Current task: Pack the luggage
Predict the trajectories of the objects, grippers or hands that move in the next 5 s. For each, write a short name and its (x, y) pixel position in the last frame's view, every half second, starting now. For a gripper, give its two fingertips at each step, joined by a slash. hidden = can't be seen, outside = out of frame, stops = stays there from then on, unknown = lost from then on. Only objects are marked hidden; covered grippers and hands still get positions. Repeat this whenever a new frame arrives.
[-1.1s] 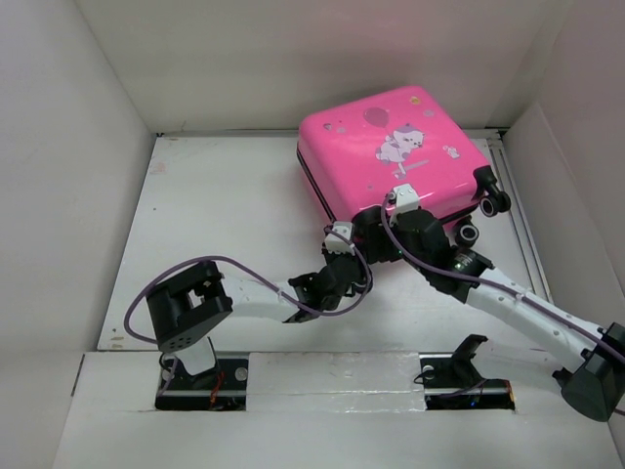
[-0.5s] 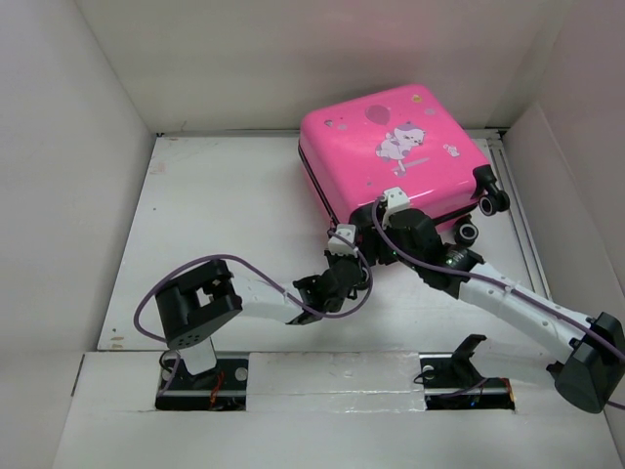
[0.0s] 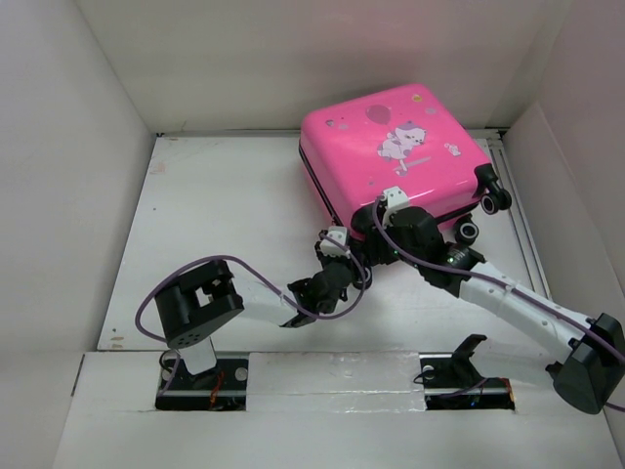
robot's left gripper: (343, 248)/(362, 250) (349, 247)/(361, 250) (348, 249)/(368, 254) (355, 246)/(358, 247) (333, 239)/(336, 239) (351, 255)/(370, 260) (346, 250)/(359, 252) (351, 251)/(353, 252) (323, 243)/(326, 243) (340, 258)/(348, 261) (356, 257)/(368, 262)
robot's right gripper: (363, 246)/(380, 239) (361, 247)/(377, 240) (358, 248)/(374, 241) (355, 248)/(370, 242) (355, 249)/(370, 242) (356, 251)/(371, 244) (355, 251)/(370, 244) (352, 253)/(366, 246) (353, 259)/(367, 252) stops

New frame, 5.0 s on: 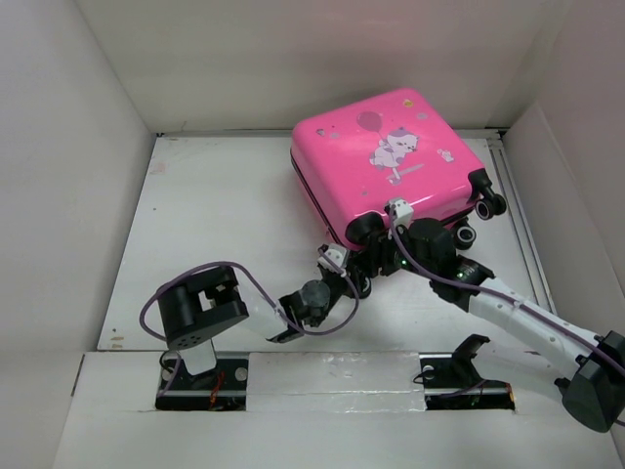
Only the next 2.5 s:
pink hard-shell suitcase: (387, 174) (387, 174) (386, 175) (382, 178) (359, 176) (337, 174)
robot's left gripper: (356, 257)/(368, 262) (354, 255)/(357, 255) (338, 252)/(341, 253) (276, 212)/(279, 212) (243, 219)/(271, 201) (215, 238)/(239, 217)
robot's right gripper: (351, 260)/(364, 253) (349, 259)/(363, 252) (350, 260)/(363, 254) (348, 268)/(361, 260) (301, 267)/(316, 259) (264, 291)/(282, 264)

